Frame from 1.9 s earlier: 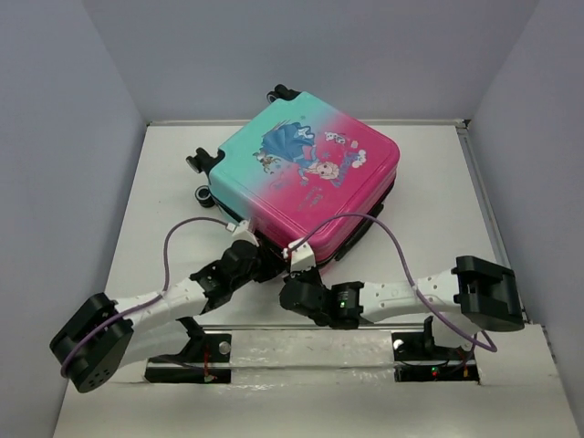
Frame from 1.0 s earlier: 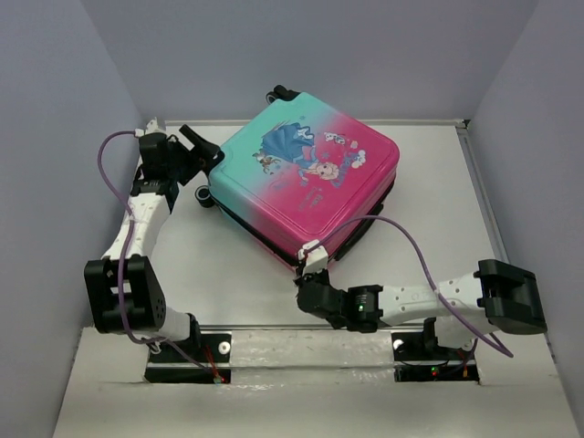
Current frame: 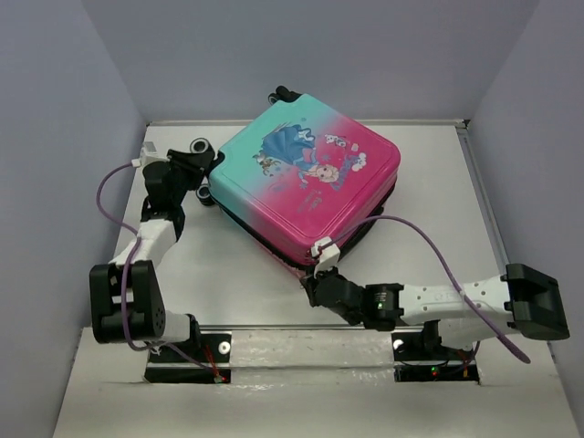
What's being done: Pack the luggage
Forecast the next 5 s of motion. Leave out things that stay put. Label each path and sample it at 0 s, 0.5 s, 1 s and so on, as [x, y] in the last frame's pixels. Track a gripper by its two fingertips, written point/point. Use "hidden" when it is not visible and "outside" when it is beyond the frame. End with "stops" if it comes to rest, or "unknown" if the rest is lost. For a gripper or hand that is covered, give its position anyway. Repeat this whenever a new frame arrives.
pink and teal suitcase: [302, 184] [293, 193] [316, 189] [321, 187] [318, 184] [318, 182] [318, 179] [318, 178] [319, 181] [306, 188] [302, 193]
robot's left gripper: [208, 162]/[212, 154] [196, 203]/[199, 195] [235, 225]/[239, 219] [228, 207]/[235, 200] [226, 205]/[226, 205] [226, 213]/[242, 202] [229, 197]/[237, 189] [231, 184]/[231, 184] [248, 180]/[248, 180] [231, 179]/[231, 179] [202, 135]/[227, 126]
robot's right gripper: [300, 279]/[300, 279] [319, 285]/[319, 285] [329, 253]/[329, 253] [347, 279]/[365, 276] [349, 265]/[364, 263] [354, 260]/[368, 259] [357, 256]/[366, 256] [358, 256]/[360, 256] [300, 259]/[301, 258] [249, 257]/[250, 256] [247, 271]/[270, 246]

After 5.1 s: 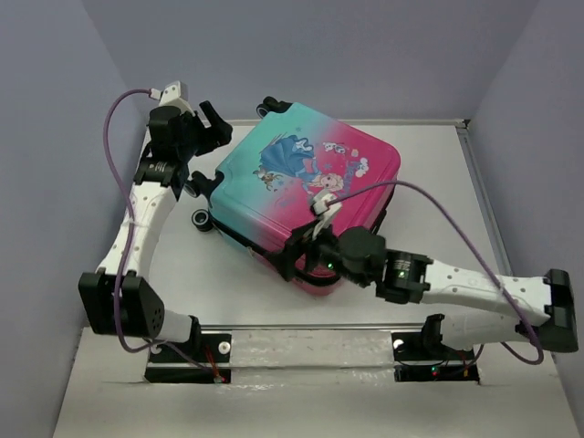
pink and teal suitcase: [301, 193] [301, 193] [295, 189] [294, 188] [293, 188] [289, 186] [278, 180] [271, 175] [272, 174] stops
robot's left gripper: [206, 136]/[231, 127] [237, 154]/[259, 151] [225, 191]/[251, 187] [235, 218]/[262, 220] [234, 246]/[258, 253] [241, 256]/[264, 267] [246, 255]/[266, 266] [263, 247]/[275, 253] [267, 246]/[278, 250] [269, 245]/[279, 249] [282, 236]/[292, 236]
robot's right gripper: [266, 249]/[292, 228] [356, 180]/[384, 185] [327, 129]/[352, 131] [314, 114]/[337, 114] [362, 172]/[362, 172] [350, 241]/[350, 241] [335, 209]/[335, 209] [333, 235]/[347, 230] [328, 233]/[337, 229] [323, 221]/[329, 217] [303, 246]/[303, 246]

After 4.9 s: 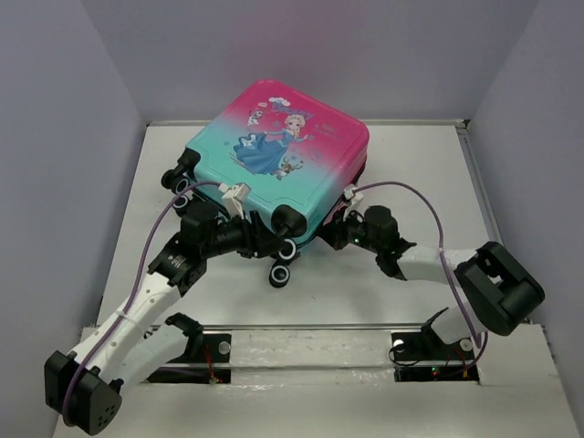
pink and teal suitcase: [273, 172] [278, 164] [275, 157] [275, 156] [276, 156] [276, 156] [276, 156] [277, 154] [280, 155] [287, 168] [294, 176]
robot's left gripper: [277, 240]/[287, 242] [306, 226]/[317, 224] [299, 213]/[311, 210] [294, 216]/[310, 212] [287, 209]/[302, 205] [269, 232]/[281, 231] [287, 243]/[297, 243] [296, 223]/[308, 223] [305, 222]/[305, 222] [231, 219]/[231, 219] [206, 216]/[206, 216]
robot's right gripper: [314, 230]/[314, 230] [298, 249]/[298, 249] [276, 273]/[294, 265] [294, 245]/[321, 235] [289, 223]/[302, 217] [293, 223]/[309, 216] [299, 223]/[315, 215] [302, 222]/[318, 215] [306, 224]/[322, 218] [338, 231]/[355, 225] [352, 236]/[370, 231]

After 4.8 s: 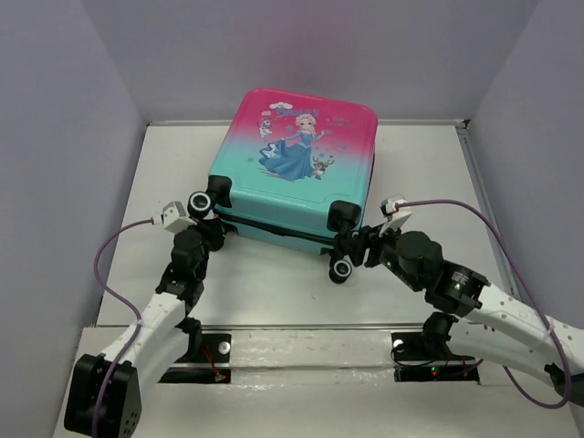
pink and teal suitcase: [294, 175] [295, 177] [300, 178] [327, 175] [339, 173] [343, 172] [345, 172] [346, 172] [343, 172] [335, 175] [330, 178]
robot's left gripper: [214, 218]/[214, 218] [208, 219]/[208, 219] [221, 221]/[221, 221] [262, 227]/[262, 227] [273, 215]/[273, 215] [269, 223]/[275, 225] [283, 244]/[296, 249] [294, 243]/[294, 243] [274, 228]/[275, 229] [205, 200]/[228, 192] [177, 201]/[200, 196]
robot's right gripper: [345, 238]/[361, 232] [353, 231]/[380, 223] [265, 232]/[292, 209] [256, 245]/[285, 225] [281, 226]/[294, 221] [302, 234]/[318, 228] [303, 235]/[319, 228] [305, 234]/[321, 228] [305, 240]/[320, 234] [295, 247]/[310, 238] [262, 264]/[288, 240]

